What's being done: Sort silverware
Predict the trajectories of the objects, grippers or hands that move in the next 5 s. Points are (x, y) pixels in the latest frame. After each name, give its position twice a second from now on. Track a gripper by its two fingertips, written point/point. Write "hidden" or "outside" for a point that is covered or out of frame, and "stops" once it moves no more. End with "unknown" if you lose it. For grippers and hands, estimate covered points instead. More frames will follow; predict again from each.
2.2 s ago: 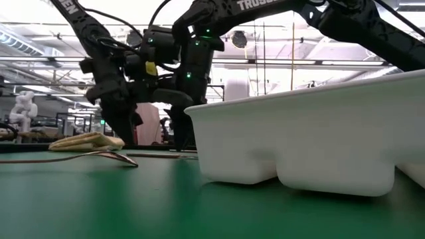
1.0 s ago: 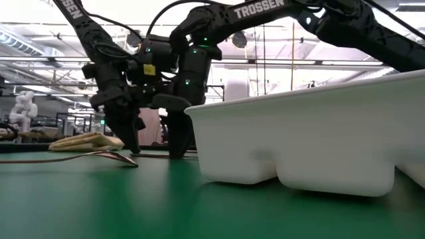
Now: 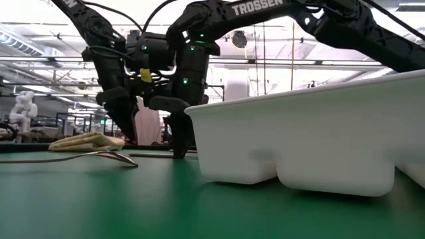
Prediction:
copper table knife: (185, 157) (196, 153) (205, 156) (207, 157) (207, 157) (200, 156) (190, 157) (190, 157) (190, 157) (190, 157) (196, 156)
robot's left gripper: (133, 139)/(133, 139) (133, 139)/(133, 139) (138, 138)/(138, 137) (148, 131)/(148, 131) (147, 136)/(146, 136) (144, 141)/(144, 140) (142, 142)/(141, 142) (139, 125)/(139, 124) (132, 134)/(131, 134) (141, 144)/(140, 143) (139, 160)/(138, 160)
robot's right gripper: (181, 164)/(181, 164) (188, 141)/(188, 141) (196, 130)/(197, 131) (222, 151)/(225, 150) (235, 172)/(237, 171) (239, 173)/(239, 173) (227, 150)/(227, 150) (231, 138)/(231, 137) (231, 125)/(232, 125) (233, 119)/(234, 119) (234, 119)/(235, 119)

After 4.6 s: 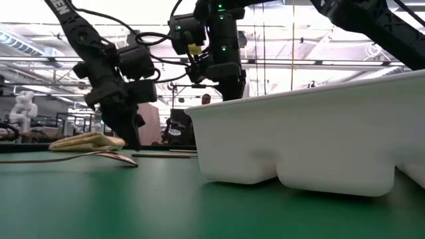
copper table knife: (190, 157) (198, 156) stops
robot's left gripper: (138, 148)/(138, 148) (139, 162)/(138, 161) (137, 163)/(136, 163) (146, 135)/(146, 135) (150, 154)/(150, 154) (148, 157)/(148, 157) (147, 158)/(147, 158) (147, 159)/(147, 159) (148, 156)/(148, 156) (150, 123)/(150, 122) (145, 119)/(145, 119)
robot's right gripper: (234, 119)/(235, 118) (233, 119)/(234, 119) (218, 135)/(222, 134) (222, 140)/(225, 138) (224, 140)/(227, 138) (218, 140)/(220, 139) (222, 150)/(220, 150) (234, 174)/(234, 172) (234, 171)/(234, 171) (227, 157)/(227, 157) (219, 135)/(219, 135)

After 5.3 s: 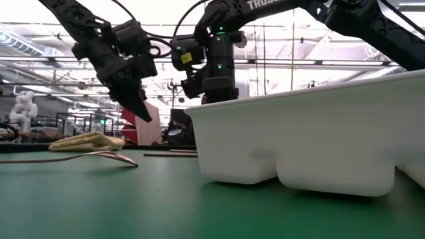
copper table knife: (201, 156) (201, 156) (204, 156) (204, 156) (204, 156) (204, 155) (195, 148) (193, 147) (189, 147) stops
robot's left gripper: (149, 118)/(149, 118) (152, 143)/(152, 143) (154, 154)/(154, 154) (152, 158)/(152, 158) (153, 158)/(153, 158) (155, 157)/(155, 157) (146, 129)/(146, 129) (138, 135)/(136, 134) (155, 144)/(150, 140) (159, 157)/(153, 155) (151, 164)/(150, 164)
robot's right gripper: (222, 135)/(223, 135) (228, 135)/(229, 135) (228, 134)/(229, 135) (225, 139)/(227, 141) (235, 170)/(236, 170) (239, 169)/(239, 169) (227, 144)/(227, 144) (225, 141)/(225, 141) (222, 141)/(222, 141) (223, 141)/(223, 141) (226, 140)/(226, 140)

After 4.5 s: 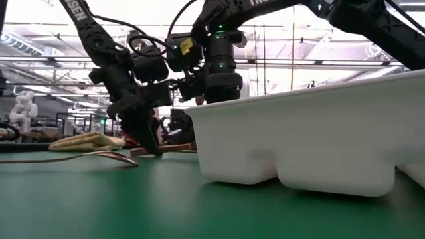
copper table knife: (189, 147) (186, 147) (186, 133) (198, 60) (216, 36) (270, 55) (299, 78) (292, 96) (311, 89) (331, 82) hidden
robot's left gripper: (159, 157)/(153, 155) (151, 164)/(150, 164) (146, 152)/(145, 152) (164, 70)/(164, 68) (195, 28)/(195, 25) (277, 39)/(279, 35) (308, 100)/(311, 96) (304, 107)/(308, 103) (313, 97)/(323, 85) (328, 81)/(337, 67) (313, 103)/(339, 65)
robot's right gripper: (223, 141)/(223, 141) (226, 140)/(226, 140) (229, 67)/(229, 71) outside outside outside outside outside outside outside outside

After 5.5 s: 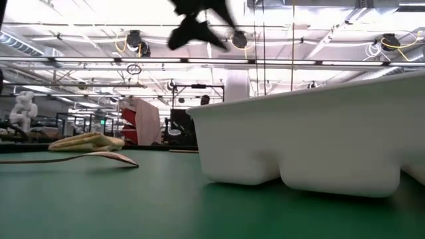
robot's left gripper: (236, 47)/(247, 31) (183, 104)/(183, 105) (175, 142)/(173, 143) (190, 141)/(185, 142) (187, 158)/(184, 159) (182, 158)/(182, 158) (197, 157)/(197, 157) (200, 156)/(200, 156) (201, 156)/(201, 156) (205, 151)/(205, 151) (204, 151)/(204, 151)
robot's right gripper: outside outside outside outside outside outside (304, 48)/(307, 48) (266, 126)/(271, 128) (241, 143)/(243, 143) (249, 143)/(246, 142) (246, 154)/(244, 152)

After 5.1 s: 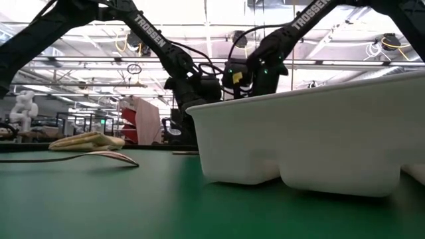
robot's left gripper: (204, 151)/(204, 151) (204, 151)/(204, 151) (205, 151)/(205, 151) (206, 151)/(206, 151) (207, 151)/(207, 151) (210, 149)/(210, 149) (205, 139)/(205, 139) (183, 149)/(183, 149) (184, 156)/(184, 156) stops
robot's right gripper: (248, 157)/(246, 154) (246, 172)/(245, 170) (243, 163)/(243, 163) (248, 174)/(249, 171) (247, 174)/(247, 174) (249, 156)/(249, 156) (257, 153)/(257, 153) (251, 130)/(253, 131) (248, 131)/(254, 133) (259, 152)/(270, 153) (255, 151)/(268, 154)

